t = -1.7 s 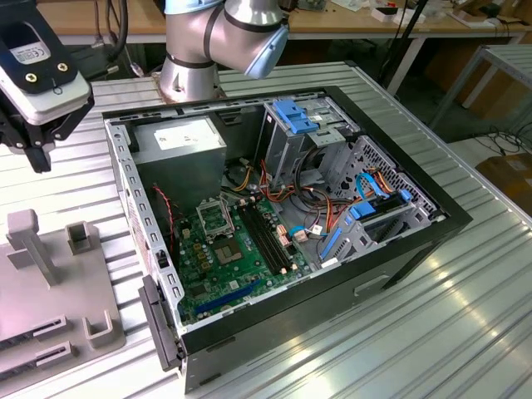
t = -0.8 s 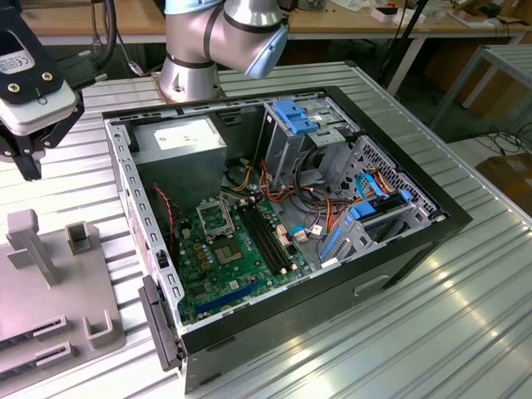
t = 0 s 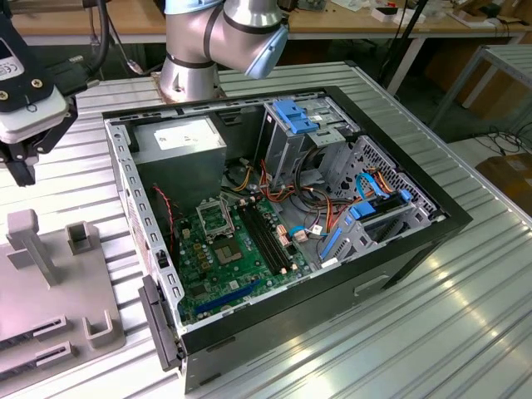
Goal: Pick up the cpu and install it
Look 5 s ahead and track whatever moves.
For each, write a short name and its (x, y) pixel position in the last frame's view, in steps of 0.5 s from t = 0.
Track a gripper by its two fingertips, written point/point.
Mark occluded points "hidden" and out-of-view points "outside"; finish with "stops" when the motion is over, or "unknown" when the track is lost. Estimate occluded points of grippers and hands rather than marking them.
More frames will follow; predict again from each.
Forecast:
gripper: (27, 179)/(26, 179) (23, 182)/(22, 182) (18, 185)/(17, 185) (14, 189)/(13, 189) (9, 192)/(9, 192) (4, 196)/(3, 196) outside outside outside outside outside

